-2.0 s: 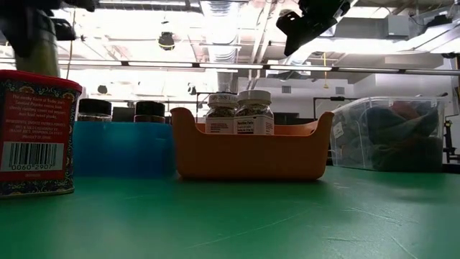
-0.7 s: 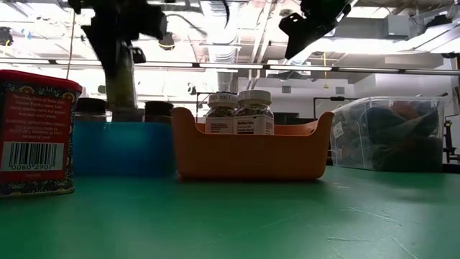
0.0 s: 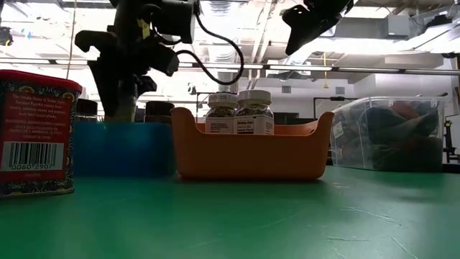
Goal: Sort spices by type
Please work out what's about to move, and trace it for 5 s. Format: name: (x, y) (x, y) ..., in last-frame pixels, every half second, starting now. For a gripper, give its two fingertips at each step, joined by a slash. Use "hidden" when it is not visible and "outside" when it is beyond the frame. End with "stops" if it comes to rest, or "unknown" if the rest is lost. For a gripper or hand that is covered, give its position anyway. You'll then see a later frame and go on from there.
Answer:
green herb jar with black lid: (122, 115) (125, 126) (128, 137) stops
red paprika tin: (34, 134) (34, 134) (34, 134) (34, 134) (34, 134) (35, 134) (40, 135) (46, 136) (49, 136) (53, 136) (57, 137)
red paprika tin: hidden hidden hidden hidden hidden hidden hidden (0, 119) (0, 70) (47, 20) (141, 47)
robot's left gripper: (119, 120)/(106, 114) (119, 116)/(102, 109) (126, 52)/(103, 38) outside outside outside outside outside outside (31, 32)/outside (139, 46)/(135, 41)

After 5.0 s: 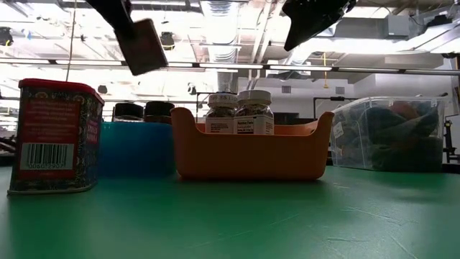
red paprika tin: (141, 47) (130, 102) hidden hidden hidden hidden hidden hidden hidden hidden hidden
robot's left gripper: (139, 46)/(135, 41) (137, 98)/(136, 97) (120, 132)/(119, 132) (130, 117)/(129, 116) (141, 66)/(128, 53) (114, 67)/(69, 50) (104, 71)/(28, 45) (100, 89)/(16, 69) (109, 79)/(24, 64) (102, 87)/(6, 70) (97, 108)/(4, 95)
robot's right gripper: (285, 49)/(301, 40) (285, 49)/(301, 40) (285, 50)/(301, 41) (285, 50)/(301, 41) (297, 57)/(310, 45) (350, 43)/(358, 43) (398, 58)/(399, 63) (408, 52)/(410, 64) (400, 71)/(402, 77) (393, 66)/(396, 76) (392, 65)/(394, 75)

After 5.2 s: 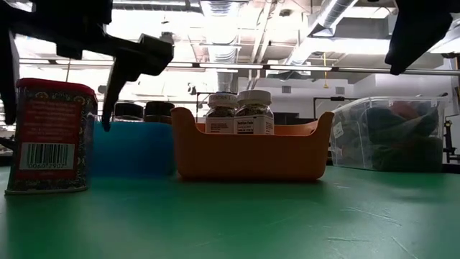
red paprika tin: (52, 137) (63, 131) (123, 45) (174, 45) (182, 64) (164, 101) hidden hidden hidden hidden hidden
robot's left gripper: (96, 128)/(4, 121) (86, 128)/(22, 123) (127, 44)/(77, 28) (180, 53)/(163, 45) (182, 66)/(176, 61) (167, 107)/(162, 103) (153, 141)/(147, 138) (159, 132)/(151, 128) (187, 77)/(184, 76) (191, 21)/(186, 9) (194, 16)/(184, 5)
robot's right gripper: (389, 64)/(392, 74) (387, 64)/(390, 74) (387, 64)/(390, 74) (386, 62)/(388, 73) (368, 51)/(370, 64) (368, 48)/(368, 60) (368, 48)/(368, 59) (369, 49)/(368, 60) (413, 36)/(407, 59) outside outside

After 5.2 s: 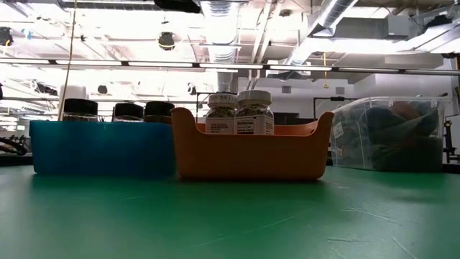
dark green spice container: hidden hidden hidden hidden hidden hidden hidden hidden (437, 54) (373, 74) (310, 94)
robot's left gripper: (198, 10)/outside (198, 10)/outside (200, 7)/outside (199, 8)/outside (198, 10)/outside (196, 14)/(187, 0) (195, 16)/(186, 2) outside outside outside (152, 9)/outside
robot's right gripper: outside outside outside outside outside outside outside outside outside (350, 95)/(352, 96) (277, 94)/(277, 94)

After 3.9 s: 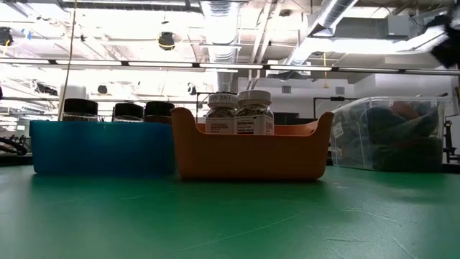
dark green spice container: (449, 50) (386, 70) (322, 90) (272, 106) hidden hidden hidden hidden hidden hidden hidden
robot's left gripper: outside outside (155, 6)/outside (147, 9)/outside (142, 7)/outside (141, 9)/outside (141, 14)/outside (130, 28)/(116, 9) (141, 41)/(137, 32) (130, 57)/(126, 48) (123, 57)/(117, 47)
robot's right gripper: outside (373, 96)/(374, 97) (286, 96)/(287, 95) (264, 115)/(262, 114) (250, 117)/(248, 117) (245, 115)/(243, 116) (245, 61)/(247, 68) (286, 37)/(288, 46) (314, 24)/(314, 32) (322, 33)/(322, 41) (329, 59)/(329, 66)

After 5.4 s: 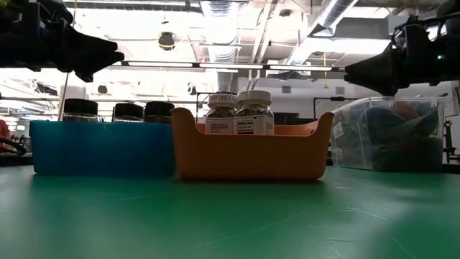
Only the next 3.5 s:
robot's left gripper: (122, 55)/(117, 47) (122, 69)/(117, 63) (122, 72)/(116, 66) stops
robot's right gripper: (344, 70)/(343, 78) (352, 56)/(350, 66) (352, 68)/(350, 77) (352, 74)/(350, 80) stops

